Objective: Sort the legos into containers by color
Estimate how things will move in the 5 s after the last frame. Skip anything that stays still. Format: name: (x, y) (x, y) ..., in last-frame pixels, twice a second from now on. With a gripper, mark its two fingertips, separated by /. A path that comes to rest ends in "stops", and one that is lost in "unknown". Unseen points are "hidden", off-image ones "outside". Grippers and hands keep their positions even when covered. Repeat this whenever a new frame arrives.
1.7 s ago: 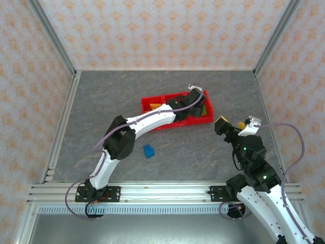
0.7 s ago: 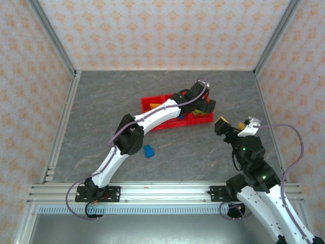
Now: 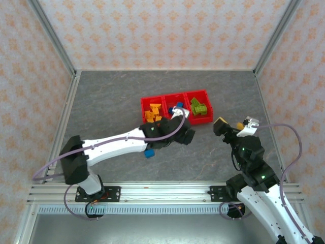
robot's left gripper: (171, 122)/(189, 130) (139, 148)/(158, 152) (137, 153)/(156, 155) (140, 155)/(155, 154) (142, 156)/(156, 155) (143, 155)/(152, 154) (147, 150)/(153, 150) (156, 130)/(163, 130) (172, 104)/(179, 105) (176, 107)/(182, 109) (170, 108)/(182, 111)

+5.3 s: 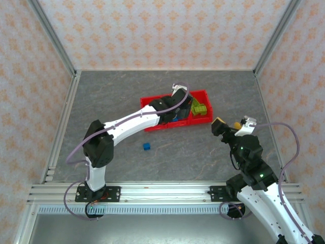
blue lego brick: (147, 146) (147, 146) (147, 146) hidden hidden hidden hidden hidden hidden (177, 110) (177, 110)
robot's left gripper: (170, 102)/(185, 106) (154, 111)/(173, 115) (139, 134)/(157, 134) (137, 143)/(153, 142) (139, 146)/(150, 144) (141, 145)/(149, 145) (151, 139)/(156, 138) (174, 113)/(179, 114) (175, 102)/(179, 102) (173, 98)/(185, 100) (156, 86)/(174, 88)

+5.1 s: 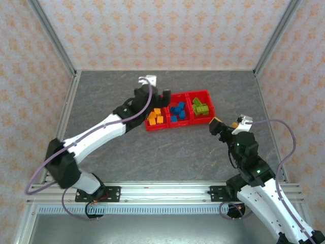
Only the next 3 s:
robot's left gripper: (146, 90)/(166, 91) (94, 127)/(112, 119) (81, 137)/(95, 125) (85, 129)/(103, 120) (89, 118)/(107, 112) (86, 114)/(104, 108) (88, 116)/(106, 110)
robot's right gripper: (215, 118)/(232, 123) (215, 117)/(232, 123) (223, 116)/(240, 123) (223, 113)/(240, 118) stops

